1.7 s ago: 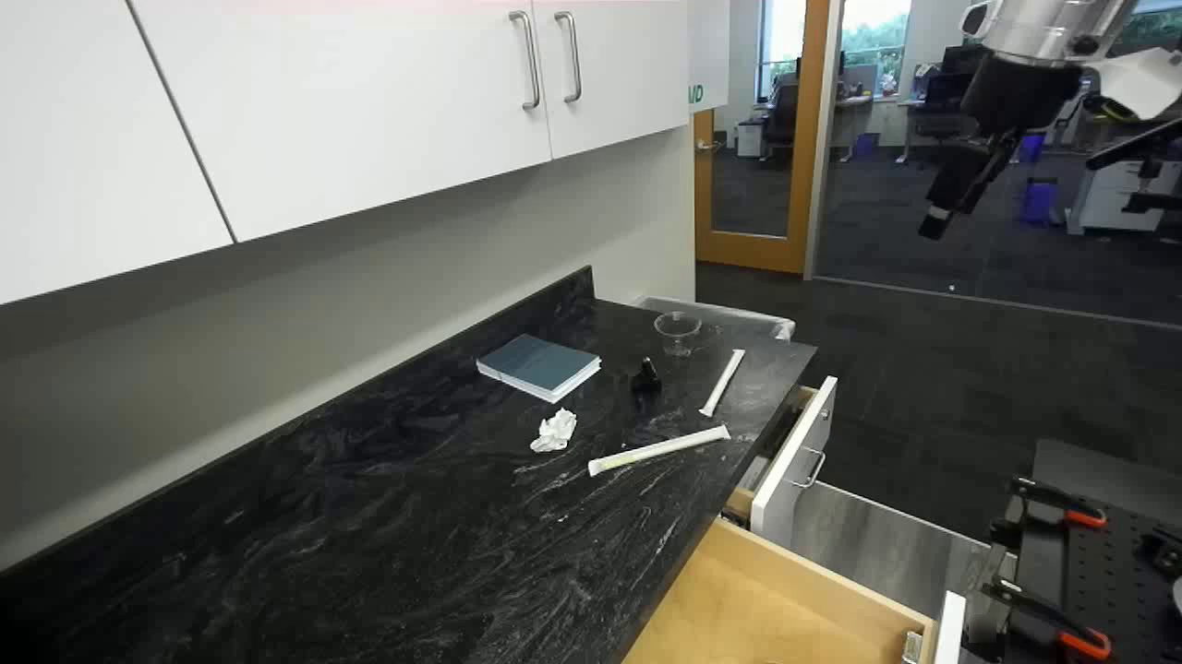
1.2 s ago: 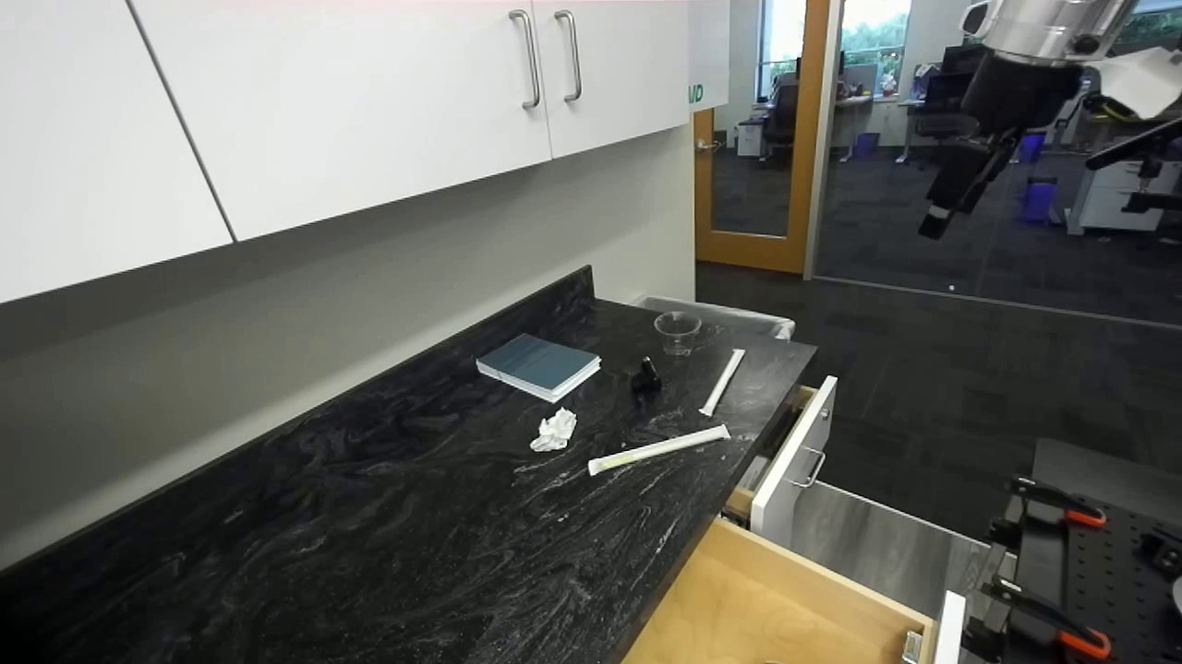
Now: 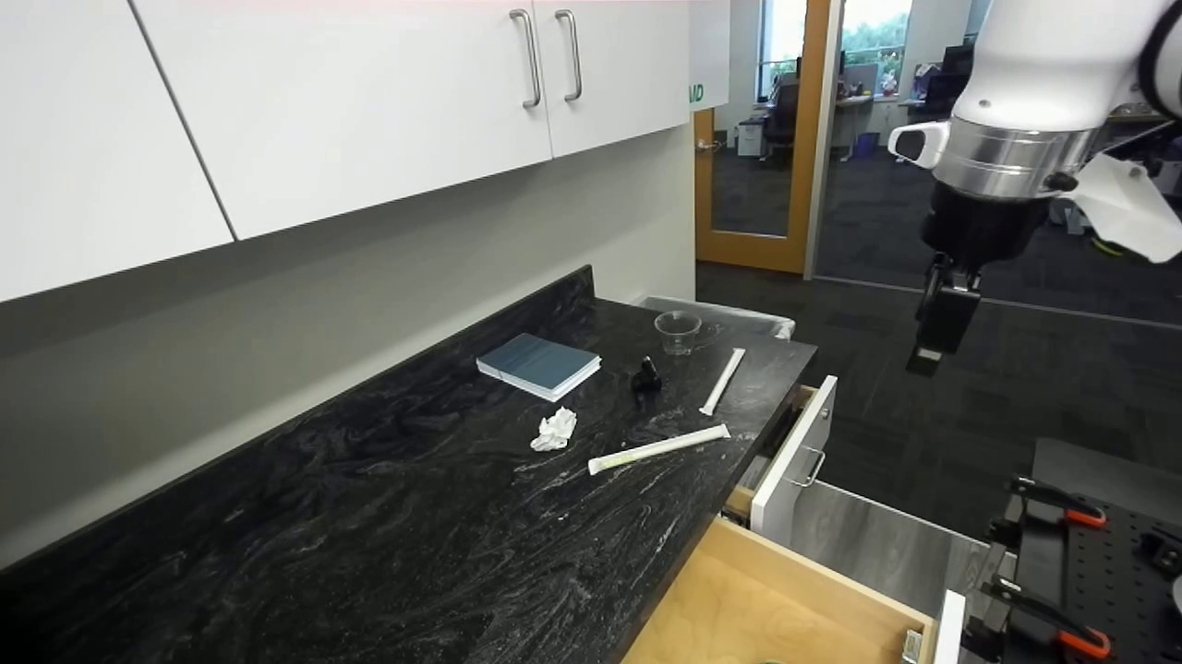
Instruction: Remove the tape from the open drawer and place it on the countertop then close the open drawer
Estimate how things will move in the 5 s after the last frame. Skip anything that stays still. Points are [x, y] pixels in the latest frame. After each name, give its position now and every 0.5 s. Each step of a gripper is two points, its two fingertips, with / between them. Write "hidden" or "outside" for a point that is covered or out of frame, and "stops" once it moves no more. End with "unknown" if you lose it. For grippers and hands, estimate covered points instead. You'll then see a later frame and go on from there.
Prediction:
gripper: [921, 322]/[916, 369] [889, 350]/[881, 393] [836, 482]/[820, 527] [837, 585]/[816, 637] [831, 599]/[802, 647] [827, 627]/outside [802, 651]/outside outside outside outside outside

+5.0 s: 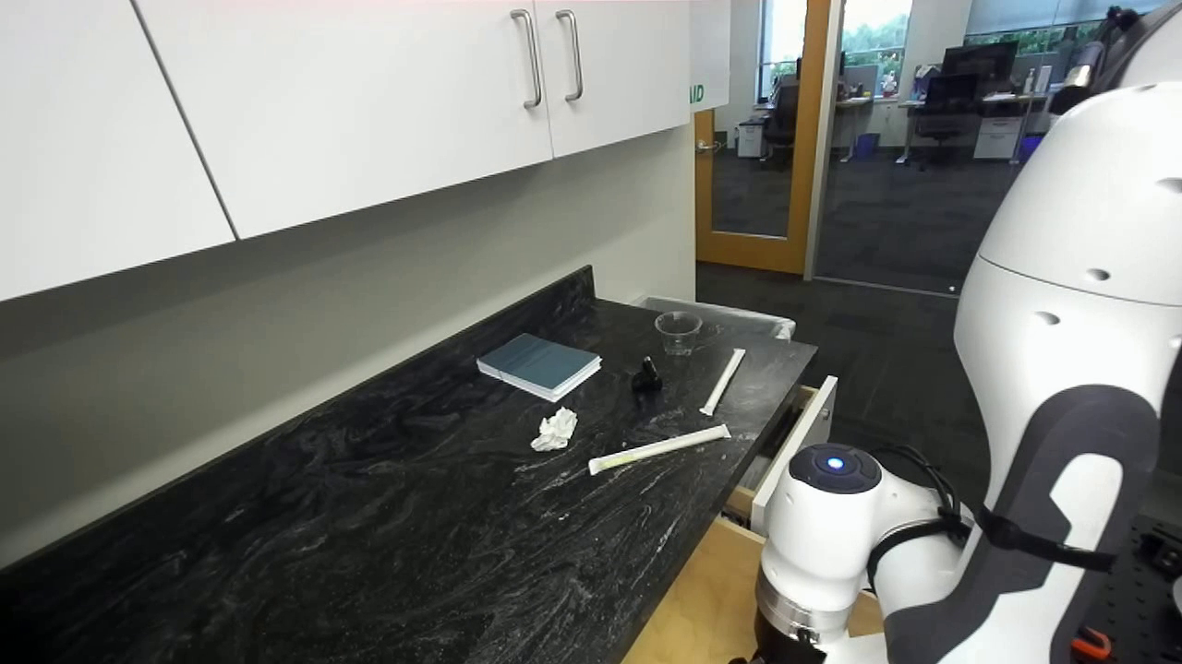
green tape dispenser: hidden hidden hidden hidden hidden hidden hidden [733, 623] [631, 507] [593, 485] [581, 496]
gripper: outside outside outside outside outside outside [759, 616]/[716, 657] [746, 585]/[700, 622] [641, 472]/[589, 480] [619, 468]/[564, 475] [613, 503]/[563, 511]

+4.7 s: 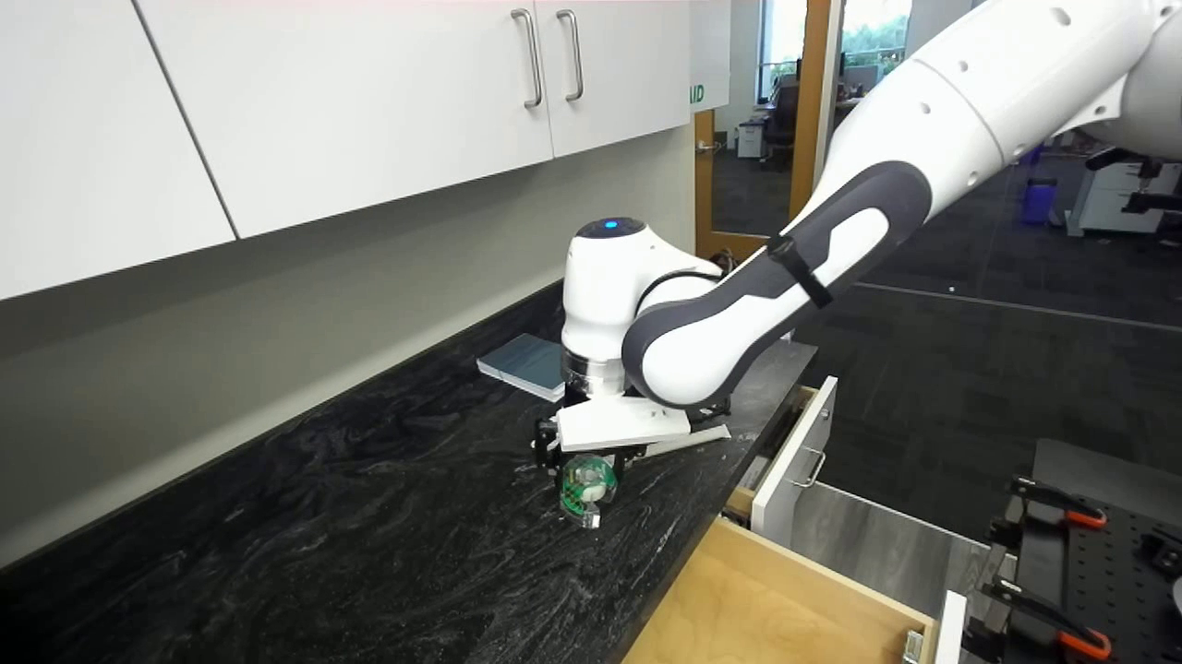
green tape dispenser: [587, 489] [579, 500] [570, 511] [561, 522] stops
gripper: [613, 477]/[560, 484] [609, 504]/[556, 513] [574, 503]/[510, 511] [632, 530]/[560, 554] [710, 564]/[641, 602] [766, 638]/outside outside outside outside outside outside

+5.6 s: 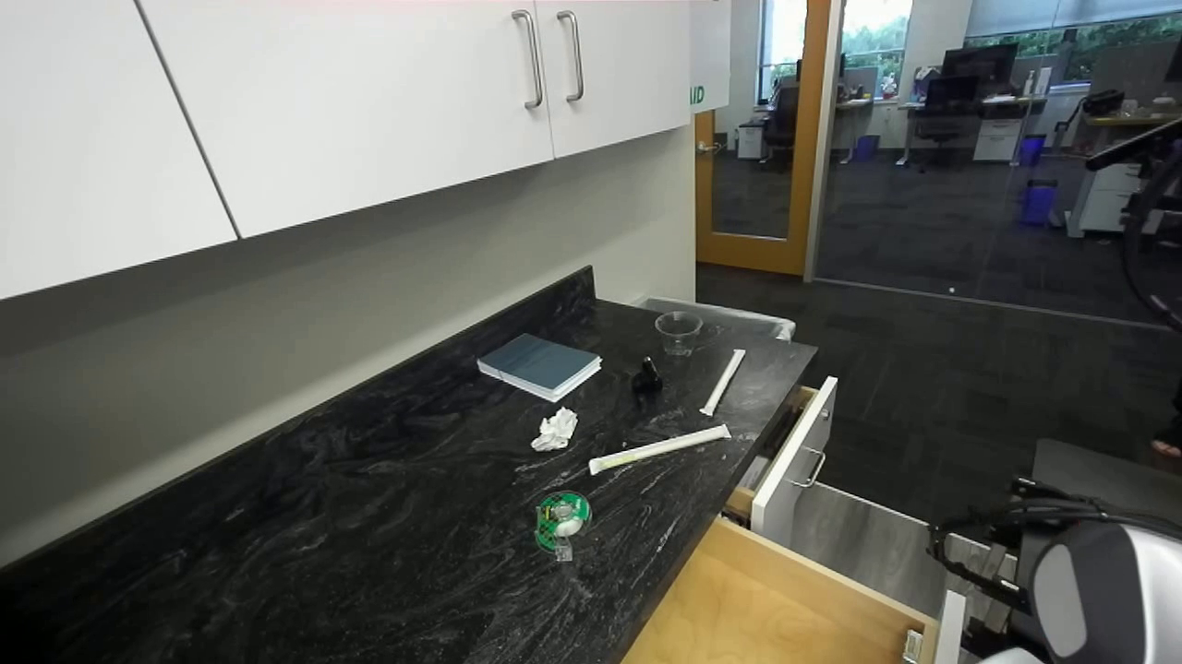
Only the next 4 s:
wooden drawer with white front: [794, 612] [782, 611] [763, 608] [740, 605] [716, 602] [693, 599] [678, 597] stops
gripper: outside outside outside outside [763, 654]/[762, 657] [734, 614]/[733, 615] [713, 591]/[713, 593] [718, 627]/[717, 629] [834, 662]/outside

